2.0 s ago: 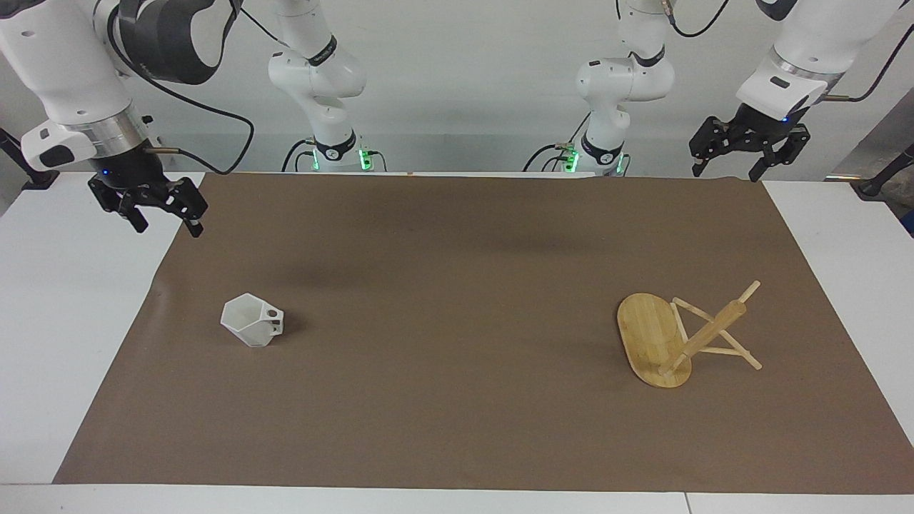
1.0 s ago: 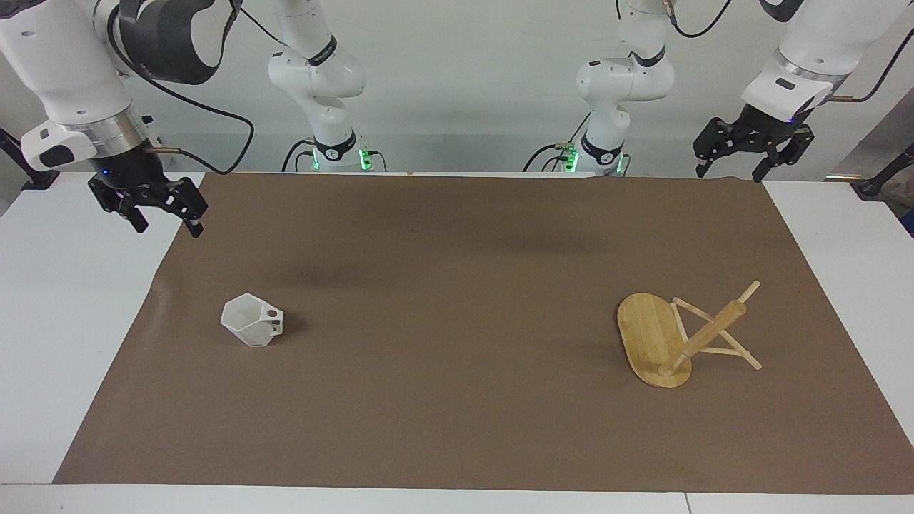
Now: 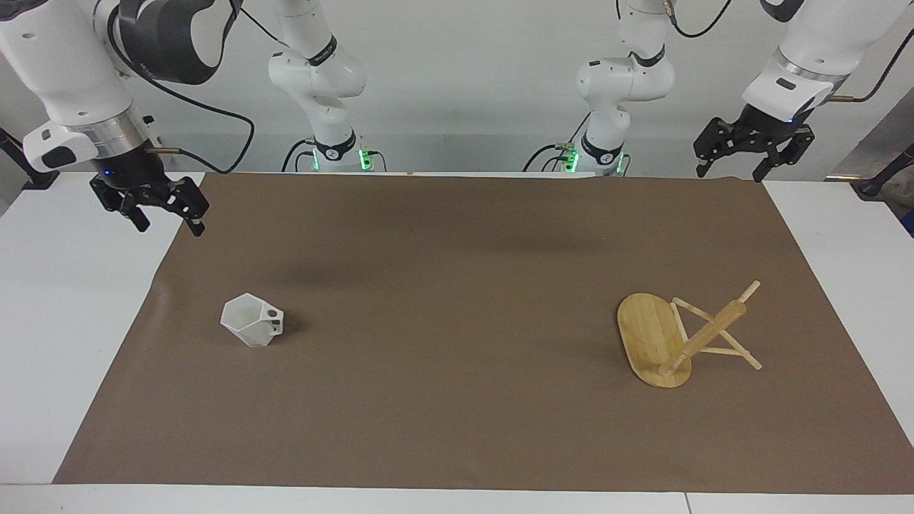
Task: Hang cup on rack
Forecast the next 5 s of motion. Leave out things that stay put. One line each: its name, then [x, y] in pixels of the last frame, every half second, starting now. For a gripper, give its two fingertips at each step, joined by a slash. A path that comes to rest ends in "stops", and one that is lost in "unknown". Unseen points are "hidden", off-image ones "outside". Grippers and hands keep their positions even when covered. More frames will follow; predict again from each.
white hexagonal cup: [253, 320] [253, 320] [253, 320] [253, 320] [253, 320] [253, 320] [253, 320] [253, 320] [259, 309] [298, 245] [401, 189]
robot's right gripper: [147, 228]/[198, 232] [145, 228]/[196, 232] [143, 227]/[193, 232] [170, 250]/[218, 253] [197, 304]/[243, 304] [201, 323]/[247, 322] [202, 324]/[243, 323] [218, 327]/[232, 326] [231, 316]/[234, 316] [263, 249]/[265, 248] [388, 202]/[390, 200]

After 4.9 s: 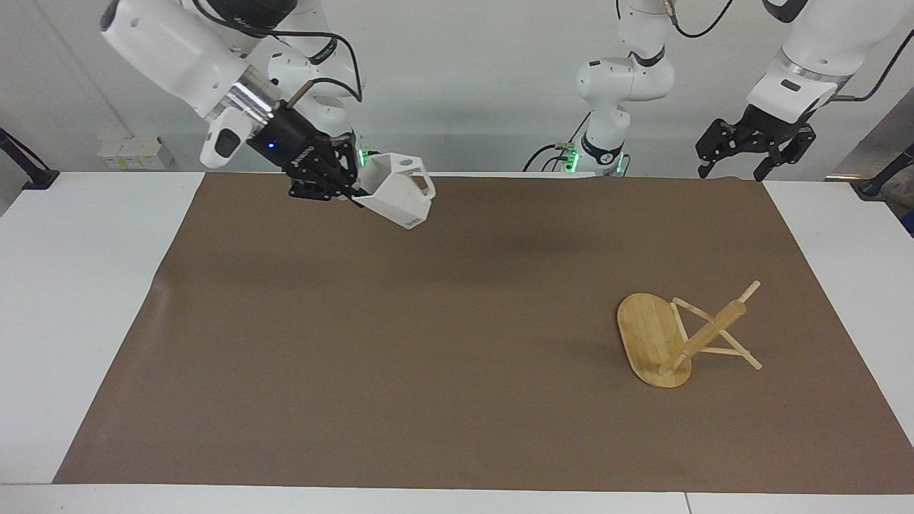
white hexagonal cup: [393, 190] [460, 188] [545, 194] [583, 196] [592, 192] [596, 190] [596, 191] [596, 191] [596, 190] [596, 191] [613, 226]
robot's left gripper: [705, 173]/[756, 175] [699, 178]/[737, 173] [689, 191]/[703, 171] [665, 220]/[665, 189] [655, 232]/[644, 196] [646, 235]/[631, 194] [624, 233]/[612, 191] [616, 224]/[606, 186] [615, 221]/[606, 190] [624, 226]/[612, 195] [638, 246]/[618, 215]
robot's right gripper: [369, 203]/[371, 202] [490, 204]/[492, 202] [543, 210]/[545, 209] [553, 209]/[555, 208] [563, 203]/[565, 201] [564, 203]/[566, 202] [564, 203]/[566, 202] [563, 204]/[565, 203] [564, 203]/[566, 202] [556, 210]/[569, 202] [539, 222]/[570, 204]

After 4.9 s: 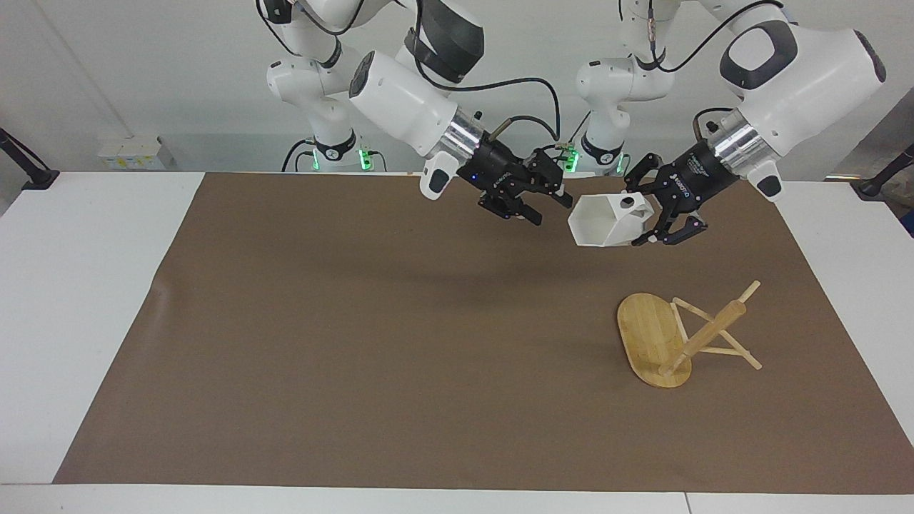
white hexagonal cup: [610, 220] [632, 262] [640, 283] [645, 295] [660, 305] [667, 308] [671, 308] [673, 316] [678, 327] [681, 332] [681, 334]
robot's left gripper: [636, 243]/[617, 212] [656, 264]/[628, 238] [659, 280]/[629, 259] [663, 292]/[633, 274] [674, 297]/[644, 282] [677, 297]/[647, 284] [681, 296]/[651, 284] [684, 296]/[653, 284] [688, 293]/[649, 276] [696, 281]/[651, 261] [688, 241]/[643, 213]
robot's right gripper: [542, 221]/[569, 204] [510, 238]/[549, 217] [371, 267]/[418, 248] [228, 221]/[282, 215] [204, 217]/[258, 218] [198, 204]/[250, 206] [186, 194]/[240, 196] [187, 197]/[239, 199] [199, 200]/[249, 203] stops

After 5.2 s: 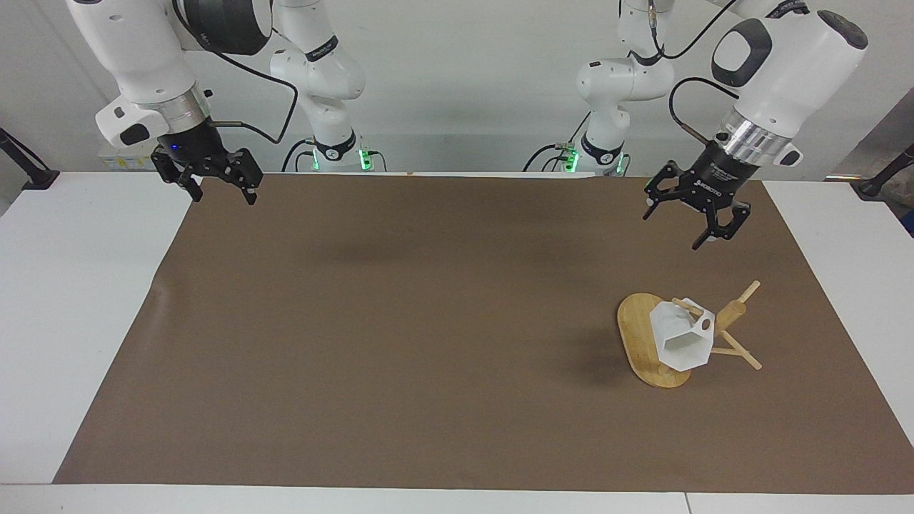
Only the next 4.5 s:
robot's left gripper: [676, 234]/[635, 202] [684, 237]/[660, 203] [700, 232]/[701, 205] [695, 223]/[725, 208] [690, 202]/[735, 197] [694, 194]/[745, 191] [700, 186]/[752, 184] [703, 181]/[757, 182] stops

